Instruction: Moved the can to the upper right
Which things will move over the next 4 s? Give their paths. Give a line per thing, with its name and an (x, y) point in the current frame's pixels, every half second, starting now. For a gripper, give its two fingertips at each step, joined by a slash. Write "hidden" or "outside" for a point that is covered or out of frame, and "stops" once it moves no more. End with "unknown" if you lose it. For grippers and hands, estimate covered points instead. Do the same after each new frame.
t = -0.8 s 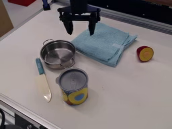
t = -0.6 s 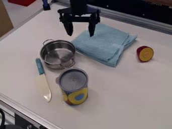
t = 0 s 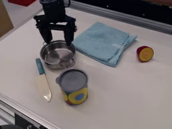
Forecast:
yellow and blue can: (73, 86) (73, 86) (73, 86) (79, 85) (94, 81) (112, 75) (127, 72) (140, 69) (141, 69)
black robot gripper: (48, 43)/(68, 45) (35, 65)/(49, 75) (33, 82)/(44, 100) (50, 87)/(64, 104) (72, 84)/(88, 98) (91, 82)/(111, 93) (108, 81)/(129, 91) (119, 78)/(141, 87) (108, 72)/(130, 80)

